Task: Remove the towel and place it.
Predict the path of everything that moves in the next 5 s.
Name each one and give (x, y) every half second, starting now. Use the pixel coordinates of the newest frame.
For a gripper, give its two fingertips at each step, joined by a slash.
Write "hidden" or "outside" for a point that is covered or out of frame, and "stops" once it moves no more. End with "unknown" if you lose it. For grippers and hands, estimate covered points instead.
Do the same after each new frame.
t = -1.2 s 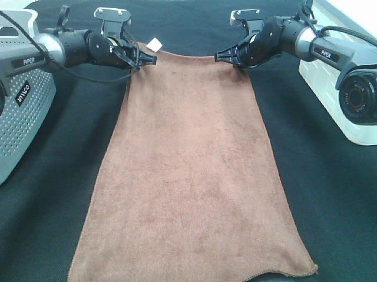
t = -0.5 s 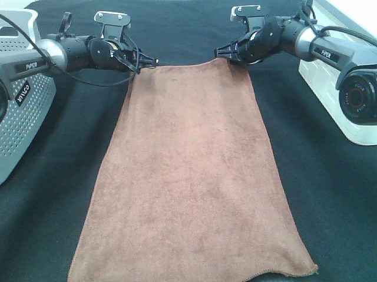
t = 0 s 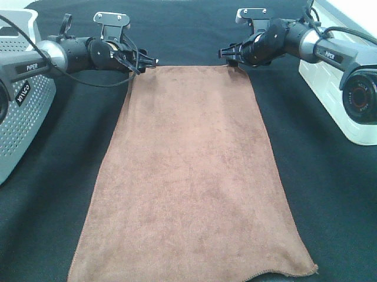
left gripper: (133, 68)/(145, 68) (126, 52)/(138, 54) (88, 21)/(98, 25) outside outside outside outside outside outside outside outside
right gripper: (229, 64)/(237, 65) (231, 39)/(242, 38) outside outside outside outside outside outside outside outside outside

